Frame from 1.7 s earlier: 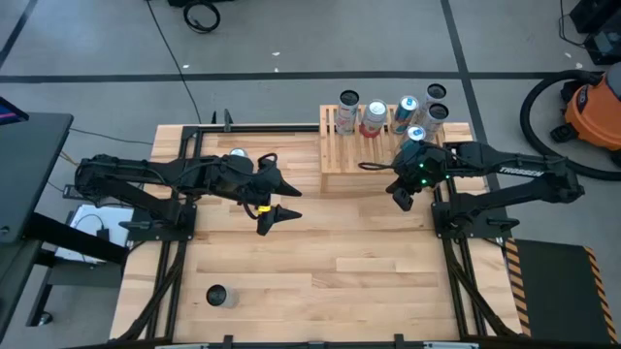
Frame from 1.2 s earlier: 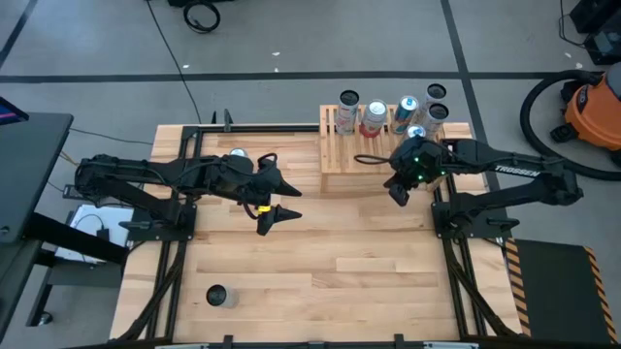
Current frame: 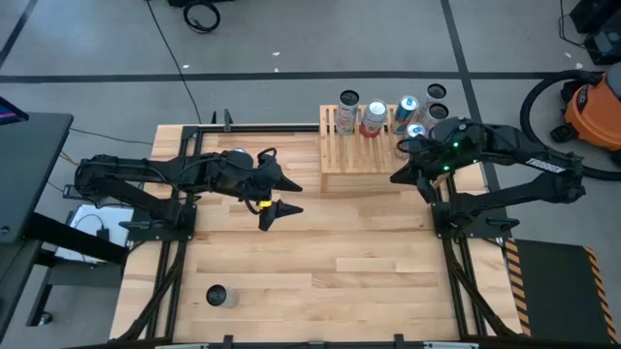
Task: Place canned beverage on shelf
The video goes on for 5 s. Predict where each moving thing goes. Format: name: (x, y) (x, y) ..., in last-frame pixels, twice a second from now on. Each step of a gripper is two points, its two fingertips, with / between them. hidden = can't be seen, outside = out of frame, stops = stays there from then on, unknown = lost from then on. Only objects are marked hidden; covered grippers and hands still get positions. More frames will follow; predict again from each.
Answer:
robot's left gripper: (302, 191)/(303, 210) (305, 188)/(303, 211) (304, 189)/(303, 211) (304, 189)/(303, 212) (305, 187)/(303, 210) (307, 180)/(306, 203) (308, 171)/(308, 196) (308, 165)/(309, 193) (307, 161)/(311, 185) (292, 163)/(301, 183) (253, 152)/(268, 172)
robot's right gripper: (391, 182)/(391, 181) (390, 179)/(390, 173) (390, 181)/(389, 171) (389, 175)/(389, 165) (388, 173)/(389, 163) (384, 174)/(385, 164) (379, 176)/(380, 166) stops

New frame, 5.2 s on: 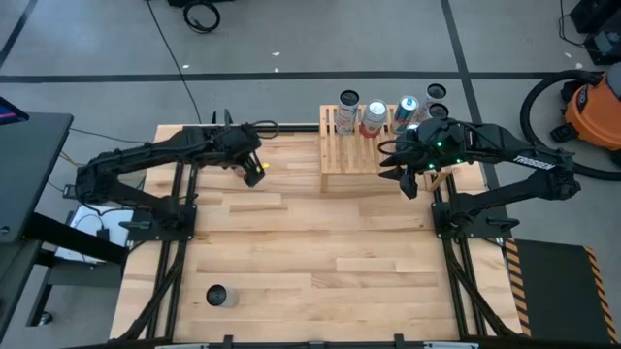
silver and pink beverage can: (241, 163) (241, 163) (241, 163) (243, 164) (244, 164) (244, 164) (246, 165) (256, 167) (278, 163) (293, 158) (298, 155)
robot's left gripper: (246, 148)/(261, 167) (230, 142)/(247, 158) (230, 148)/(248, 161) (235, 152)/(252, 164) (235, 156)/(252, 168) (237, 156)/(253, 168) (238, 158)/(251, 168) (247, 159)/(260, 170) (269, 153)/(281, 166) (282, 149)/(294, 163) (291, 145)/(303, 158)

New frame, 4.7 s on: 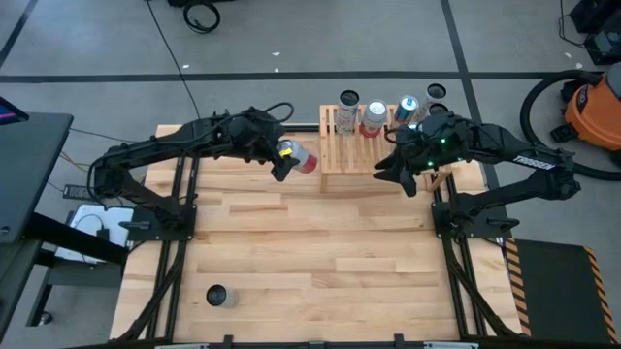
silver and pink beverage can: (297, 156) (299, 155) (300, 154) (302, 153) (303, 153) (306, 151) (310, 148) (312, 146) (313, 146) (317, 146) (324, 146)
robot's left gripper: (287, 147)/(299, 160) (293, 144)/(304, 157) (293, 144)/(304, 157) (292, 144)/(302, 159) (293, 143)/(304, 158) (295, 141)/(305, 156) (298, 139)/(310, 150) (298, 141)/(311, 148) (299, 143)/(312, 144) (302, 143)/(316, 143) (308, 144)/(322, 144)
robot's right gripper: (374, 177)/(375, 169) (370, 174)/(369, 164) (369, 173)/(369, 163) (369, 172)/(369, 162) (368, 168)/(368, 157) (370, 176)/(370, 160) (370, 180)/(370, 157) (364, 166)/(363, 143) (338, 173)/(340, 145) (318, 170)/(326, 140) (311, 160)/(323, 133)

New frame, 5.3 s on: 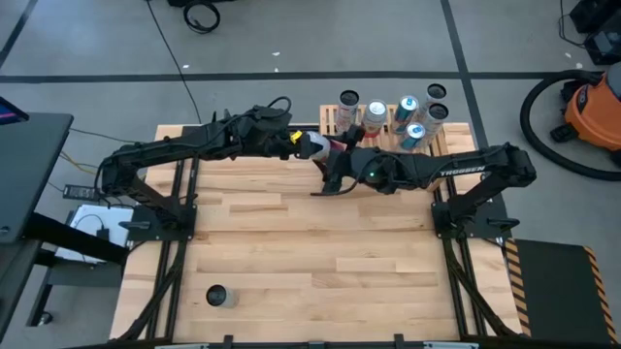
silver and pink beverage can: (324, 146) (325, 146) (325, 146) (326, 146) (327, 145) (330, 144) (337, 141) (346, 141) (356, 144) (364, 147) (371, 149)
robot's left gripper: (307, 146)/(321, 146) (309, 143)/(322, 145) (308, 144)/(322, 145) (308, 143)/(322, 145) (310, 142)/(324, 146) (310, 143)/(326, 148) (310, 142)/(325, 150) (313, 132)/(323, 151) (308, 137)/(313, 159) (298, 134)/(301, 159) (297, 134)/(301, 158)
robot's right gripper: (314, 158)/(324, 135) (316, 156)/(326, 135) (316, 156)/(326, 135) (316, 159)/(326, 138) (317, 156)/(328, 135) (318, 155)/(330, 135) (328, 150)/(343, 133) (341, 146)/(359, 133) (348, 149)/(366, 139) (355, 151)/(375, 145) (361, 153)/(382, 148)

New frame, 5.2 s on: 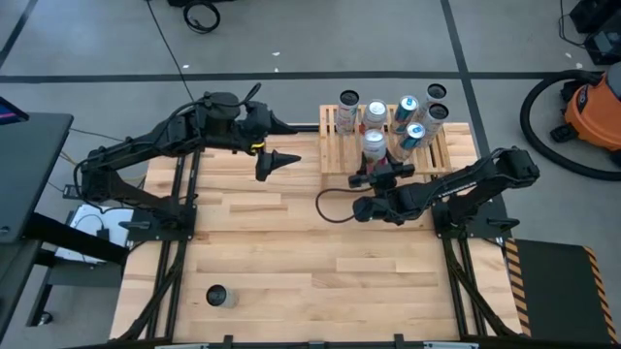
silver and pink beverage can: (375, 150) (371, 150) (367, 150) (363, 152) (361, 155) (371, 154) (380, 153) stops
robot's right gripper: (364, 151)/(384, 148) (361, 152)/(383, 147) (354, 158)/(376, 151) (351, 161)/(373, 153) (348, 157)/(370, 148) (342, 153)/(365, 142) (348, 147)/(373, 138) (347, 145)/(374, 134) (354, 136)/(379, 119) (390, 111)/(420, 93) (419, 114)/(443, 91)

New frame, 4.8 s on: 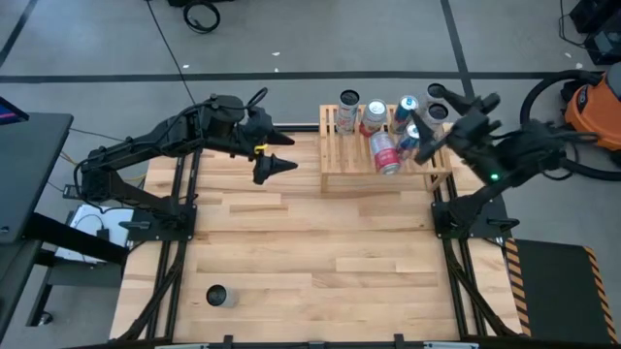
robot's right gripper: (410, 109)/(436, 88) (427, 126)/(447, 99) (426, 126)/(449, 99) (415, 138)/(438, 109) (435, 154)/(445, 117) (495, 251)/(476, 196) (408, 264)/(391, 219) (362, 160)/(368, 124) (356, 167)/(357, 134) (353, 162)/(354, 130) (355, 158)/(367, 137)

